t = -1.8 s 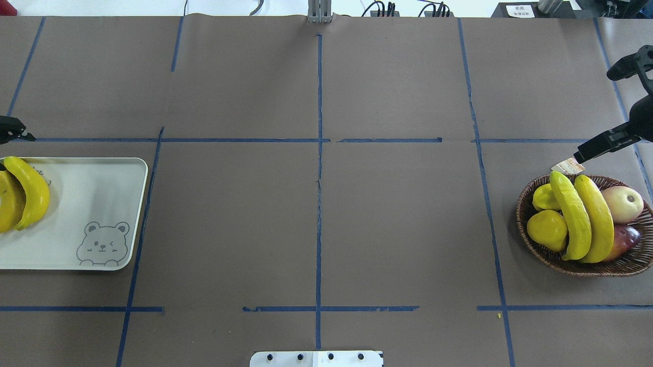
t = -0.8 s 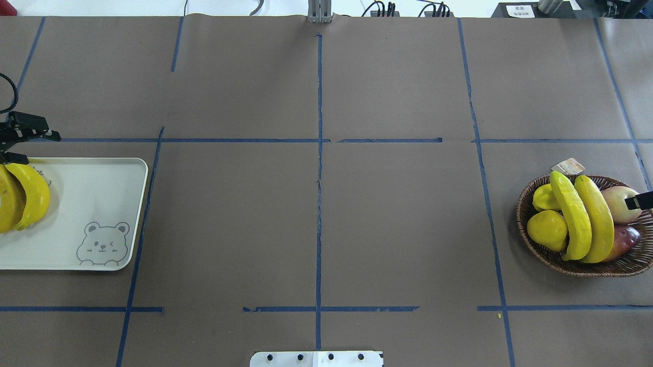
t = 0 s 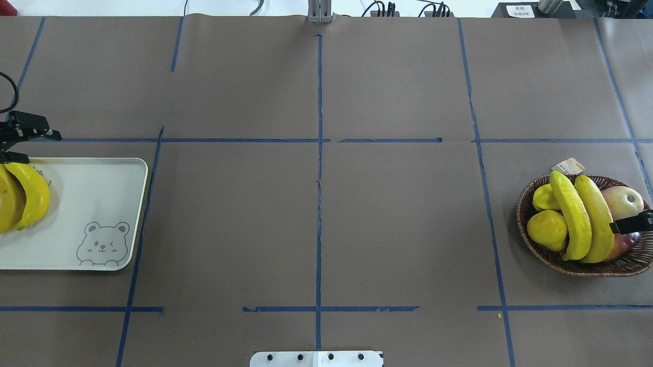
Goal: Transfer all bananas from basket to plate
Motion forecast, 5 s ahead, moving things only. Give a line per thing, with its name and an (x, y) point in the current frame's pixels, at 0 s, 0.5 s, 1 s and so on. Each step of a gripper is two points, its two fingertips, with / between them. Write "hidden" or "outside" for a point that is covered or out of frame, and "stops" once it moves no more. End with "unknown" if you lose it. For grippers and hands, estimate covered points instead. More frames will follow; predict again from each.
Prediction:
thick yellow banana: (598, 219) (598, 219) (598, 219) (600, 219) (601, 219) (601, 218) (606, 217) (614, 216) (616, 210) (591, 182) (566, 154)
robot's left gripper: (28, 158)/(58, 137) (27, 159)/(57, 138) (26, 160)/(57, 139) (26, 160)/(56, 140) (26, 161)/(56, 140) (26, 160)/(57, 139) (27, 160)/(58, 139) (28, 159)/(58, 139) (30, 157)/(61, 136) (39, 150)/(69, 130) (72, 133)/(101, 114)
robot's right gripper: (611, 228)/(650, 219) (601, 231)/(640, 222) (597, 233)/(636, 224) (595, 235)/(633, 226) (587, 236)/(624, 226) (589, 236)/(613, 230) (594, 235)/(608, 231) (604, 234)/(619, 230) (625, 218)/(640, 214) (628, 198)/(644, 195) (585, 161)/(601, 157)

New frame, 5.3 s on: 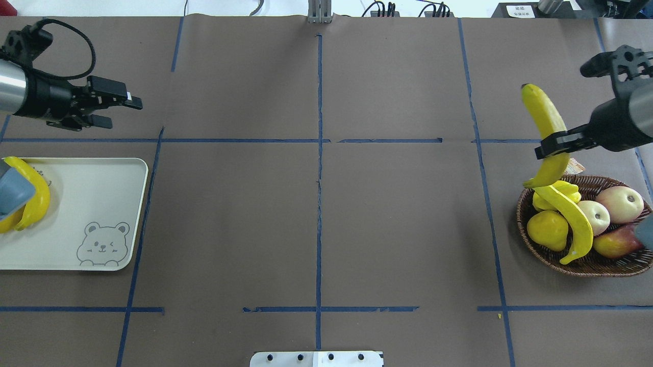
thick yellow banana: (551, 138) (476, 141) (402, 145) (350, 153) (336, 162) (334, 165) (334, 167) (336, 170) (333, 169) (318, 168) (254, 158)
robot's left gripper: (110, 122)/(138, 104) (171, 126)/(199, 107) (229, 130)/(258, 107) (278, 135)/(310, 111) (303, 142)/(334, 115) (319, 152)/(348, 127) (328, 147)/(346, 133) (333, 144)/(344, 135) (332, 142)/(343, 133) (317, 143)/(328, 134) (259, 130)/(270, 121)
robot's right gripper: (535, 154)/(550, 151) (437, 150)/(452, 147) (377, 157)/(392, 156) (336, 172)/(351, 172) (324, 179)/(339, 179) (320, 181)/(336, 180) (320, 182)/(336, 181) (319, 182)/(336, 182) (312, 179)/(351, 179) (324, 175)/(364, 176) (383, 161)/(420, 165)

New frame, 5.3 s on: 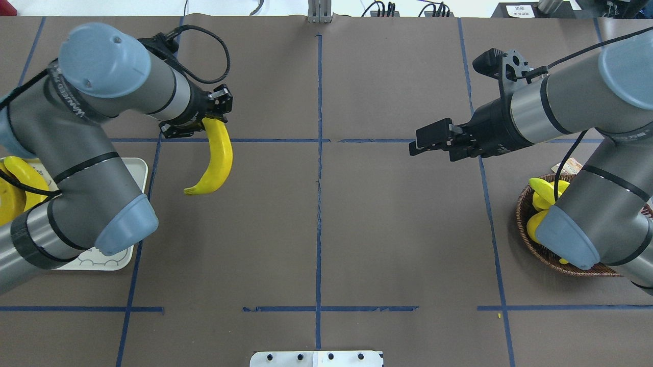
thick yellow banana: (216, 152) (124, 166) (78, 176) (64, 184) (58, 191) stops
robot's left gripper: (211, 127)/(223, 119) (121, 139)/(135, 132) (61, 149)/(73, 141) (53, 159)/(63, 149) (43, 169)/(53, 159) (32, 171)/(52, 152) (13, 150)/(45, 122) (33, 144)/(69, 122) (40, 145)/(76, 124) (43, 148)/(80, 126) (45, 149)/(81, 128)
robot's right gripper: (412, 151)/(449, 156) (456, 150)/(496, 147) (492, 153)/(531, 144) (494, 154)/(534, 145) (494, 154)/(534, 145) (494, 154)/(534, 144) (515, 163)/(556, 153) (554, 189)/(592, 174) (571, 218)/(608, 201) (575, 238)/(608, 222) (578, 243)/(607, 229)

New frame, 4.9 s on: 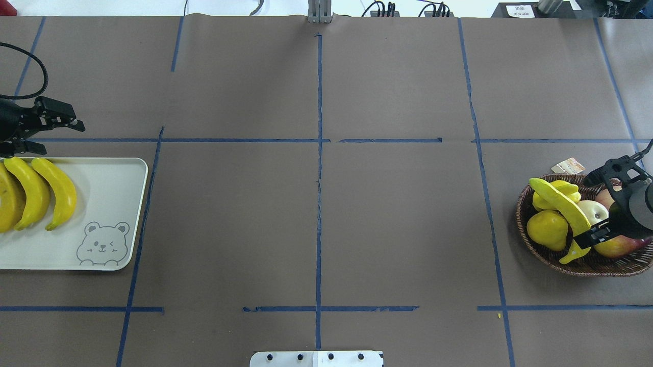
slender bright yellow banana: (569, 216) (569, 216) (567, 214) (565, 211) (566, 210) (573, 200) (581, 180) (562, 152) (513, 131) (452, 126) (392, 120)
robot's left gripper: (45, 149)/(81, 128) (45, 149)/(81, 128) (46, 149)/(82, 128) (46, 149)/(82, 128) (46, 149)/(82, 128) (47, 148)/(83, 127) (56, 145)/(92, 125) (91, 139)/(124, 115) (156, 134)/(188, 104) (199, 123)/(230, 89) (244, 126)/(275, 90)
robot's right gripper: (578, 242)/(608, 228) (577, 246)/(606, 231) (577, 248)/(604, 233) (582, 244)/(596, 237) (582, 244)/(596, 236) (587, 236)/(601, 229) (594, 214)/(609, 208) (561, 188)/(575, 184) (517, 161)/(532, 159) (438, 152)/(454, 153) (372, 155)/(388, 157)

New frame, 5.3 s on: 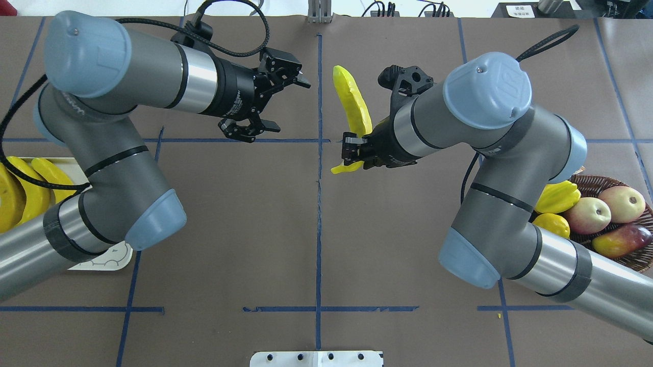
slender bright yellow banana: (356, 117) (343, 129) (334, 138) (332, 139) (332, 140) (332, 140) (332, 140) (330, 138) (323, 134) (313, 129) (249, 113)
robot's left gripper: (277, 125)/(305, 86) (301, 126)/(328, 86) (304, 126)/(330, 88) (308, 127)/(335, 89) (313, 125)/(336, 93) (318, 127)/(339, 98) (321, 127)/(340, 102) (325, 124)/(337, 107) (321, 122)/(332, 108) (295, 115)/(304, 102) (229, 92)/(238, 78)
robot's right gripper: (346, 161)/(363, 164) (329, 175)/(345, 178) (325, 184)/(341, 186) (324, 184)/(341, 186) (324, 184)/(341, 186) (324, 184)/(341, 186) (324, 184)/(340, 186) (319, 182)/(346, 186) (314, 178)/(357, 184) (324, 167)/(367, 175) (343, 159)/(385, 168)

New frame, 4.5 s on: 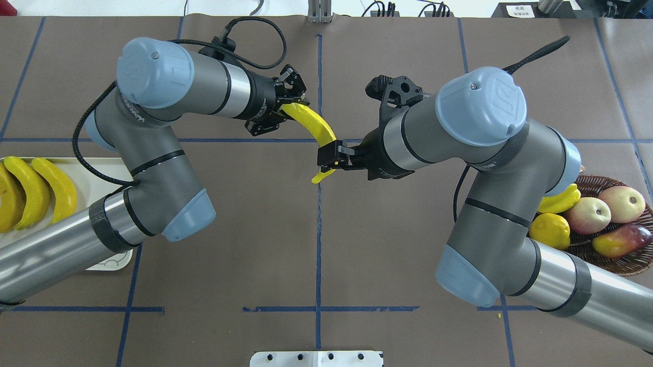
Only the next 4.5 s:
slender bright yellow banana: (316, 131) (256, 113) (150, 110) (106, 152) (88, 177) (89, 188) stops
robot's left gripper: (297, 116)/(307, 104) (236, 93)/(245, 80) (131, 93)/(141, 81) (75, 139)/(86, 128) (72, 162)/(83, 152) (67, 169)/(79, 160) (63, 170)/(79, 157) (40, 161)/(74, 144) outside outside
robot's right gripper: (323, 168)/(366, 175) (341, 160)/(383, 168) (387, 150)/(427, 156) (447, 148)/(489, 145) (475, 150)/(517, 143) (476, 150)/(518, 143) (476, 151)/(518, 143) (500, 147)/(542, 138) (578, 144)/(617, 130) outside

